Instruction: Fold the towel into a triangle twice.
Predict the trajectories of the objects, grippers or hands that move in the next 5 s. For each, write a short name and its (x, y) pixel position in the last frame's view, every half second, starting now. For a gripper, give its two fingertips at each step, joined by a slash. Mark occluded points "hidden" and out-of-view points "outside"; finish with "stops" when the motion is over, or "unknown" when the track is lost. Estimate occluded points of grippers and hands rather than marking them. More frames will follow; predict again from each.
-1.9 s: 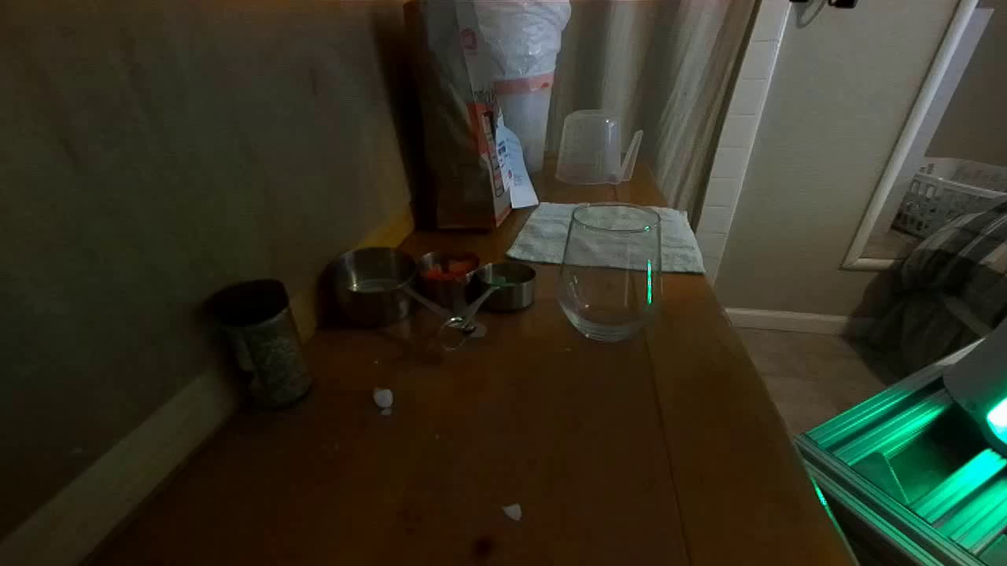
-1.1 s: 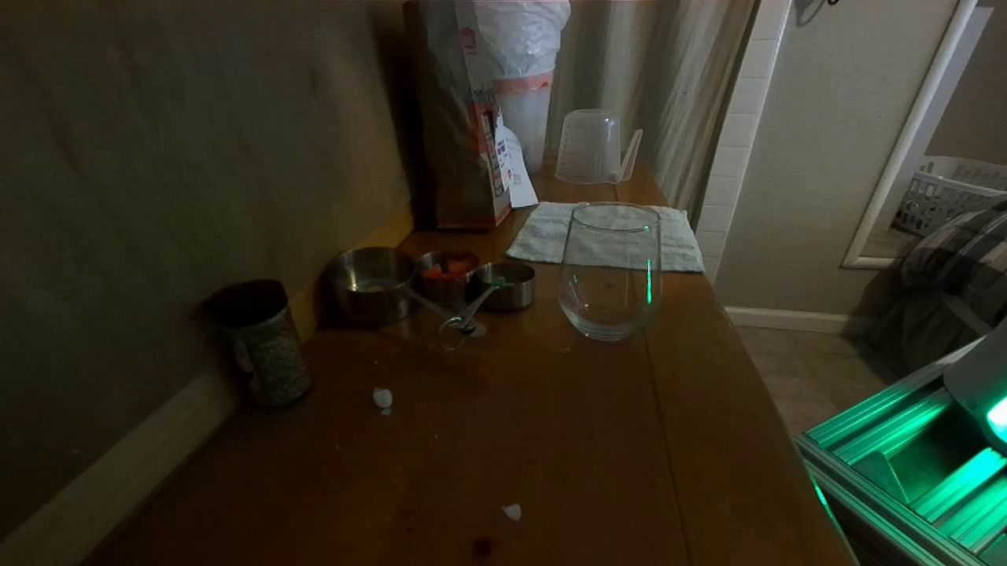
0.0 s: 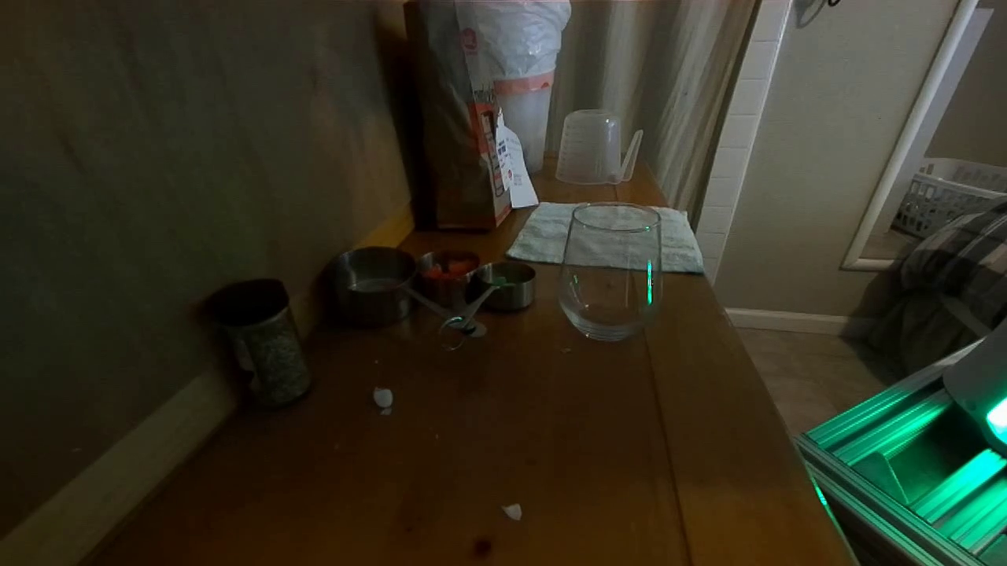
gripper: outside (582, 42)/(548, 39) (553, 101)/(513, 115) (549, 121)/(509, 137) (532, 182)/(493, 206) (543, 210)/(507, 239) (535, 232)/(507, 252) (532, 238)/(501, 258) (521, 245)/(511, 251) (514, 242)/(512, 243) (519, 235)/(502, 246)

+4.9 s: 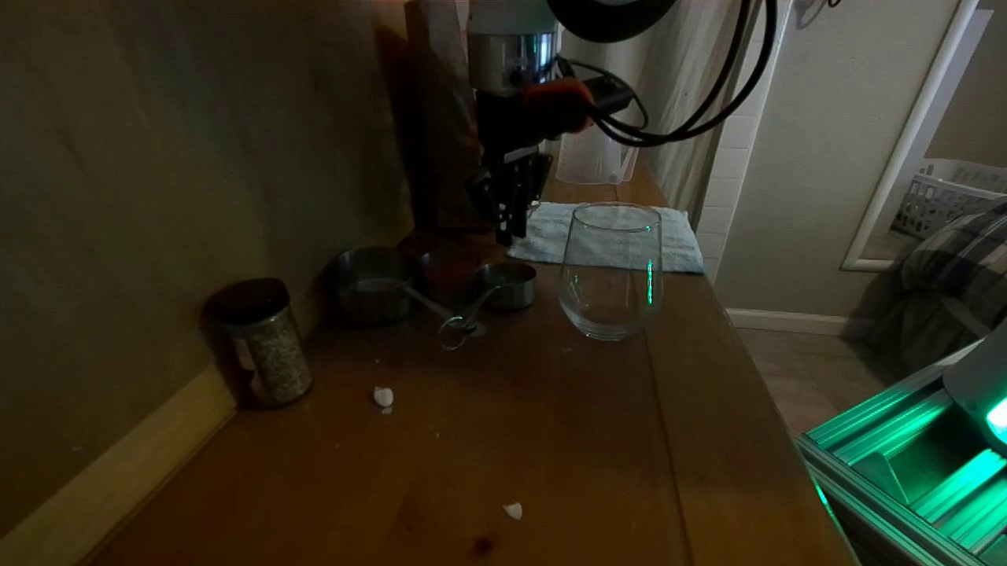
light striped towel: (606, 236) (606, 236) (606, 236) (608, 235) (611, 233) (615, 231) (619, 231) (627, 231) (640, 230) stops
gripper: (516, 235)/(504, 242) (526, 233)/(495, 253) (519, 249)/(508, 256) (516, 251)/(514, 252) (529, 210)/(527, 211) (566, 188)/(564, 189) (580, 193)/(578, 194) (621, 201)/(619, 202) (656, 205)/(655, 206) (666, 206)/(664, 207) (639, 211)/(637, 212)

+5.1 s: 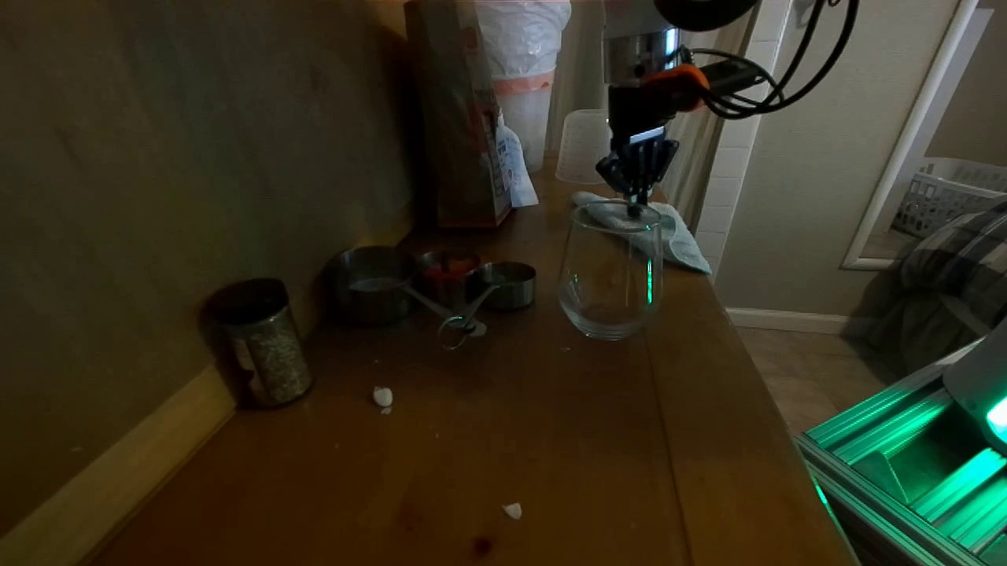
light striped towel: (645, 230) (636, 231) (612, 237) (604, 238) (606, 237) (608, 236) (613, 232) (617, 230) (621, 231) stops
gripper: (637, 215)/(635, 216) (620, 224)/(618, 225) (588, 232)/(586, 233) (578, 234)/(576, 235) (586, 221)/(584, 221) (603, 198)/(602, 199) (627, 188)/(625, 188) (645, 181)/(643, 182) (654, 192)/(652, 192) (653, 200)/(651, 200) (661, 204)/(659, 204)

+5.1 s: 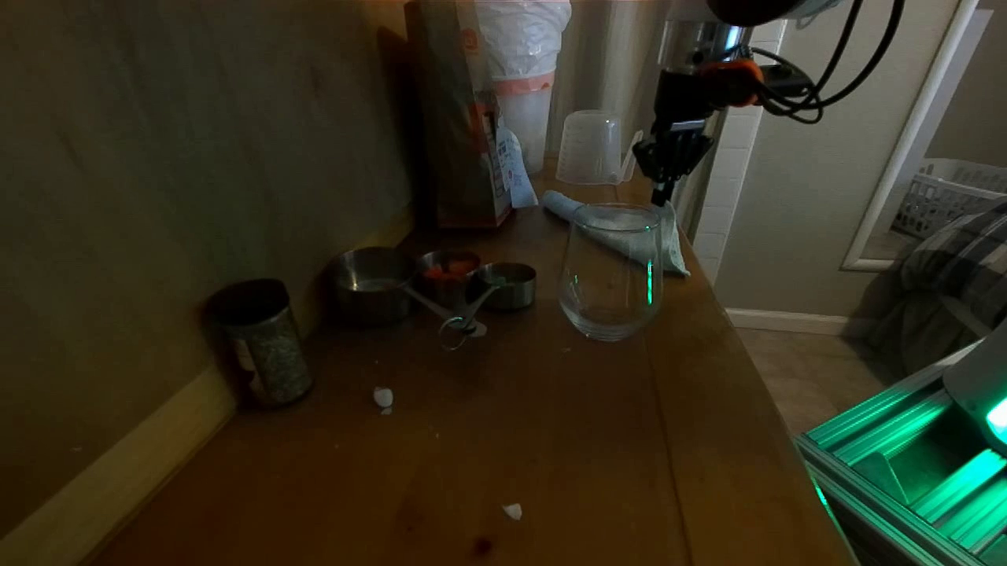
gripper: (659, 203)/(658, 204) (667, 198)/(646, 204) (675, 181)/(634, 192) (685, 187)/(641, 197) (653, 174)/(609, 183) (604, 161)/(561, 166) (575, 178)/(534, 183) (566, 189)/(531, 194) (563, 191)/(531, 196) (550, 196)/(540, 198) (547, 191)/(546, 192)

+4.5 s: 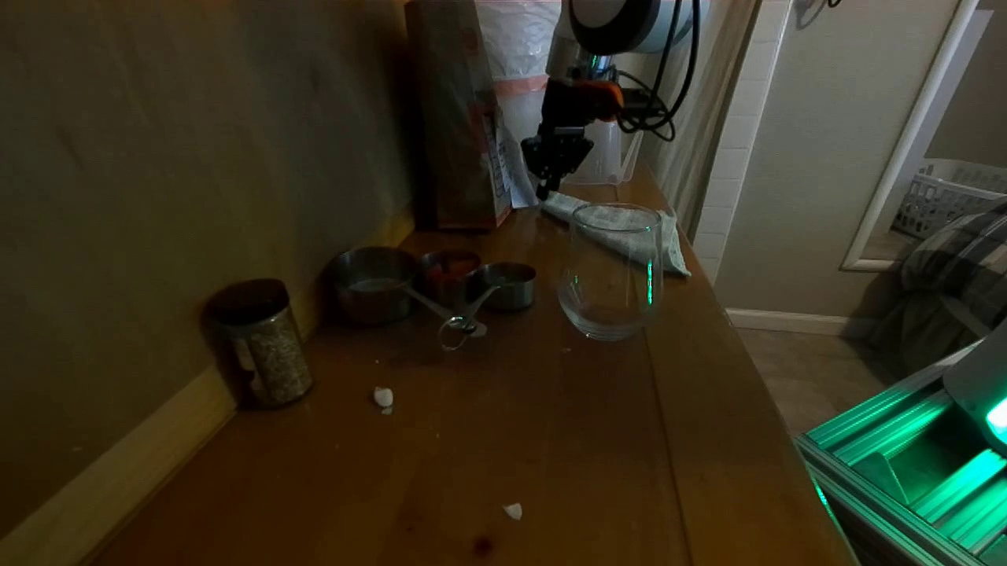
light striped towel: (628, 231) (627, 228) (627, 225) (627, 224) (633, 228) (638, 232) (644, 236) (650, 242) stops
gripper: (549, 196)/(540, 198) (547, 190)/(546, 190) (564, 167)/(562, 168) (596, 155)/(594, 155) (632, 162)/(630, 163) (644, 179)/(642, 180) (648, 206)/(646, 207) (658, 225)/(657, 226) (668, 233)/(660, 239) (680, 225)/(657, 241) (679, 193)/(648, 211)

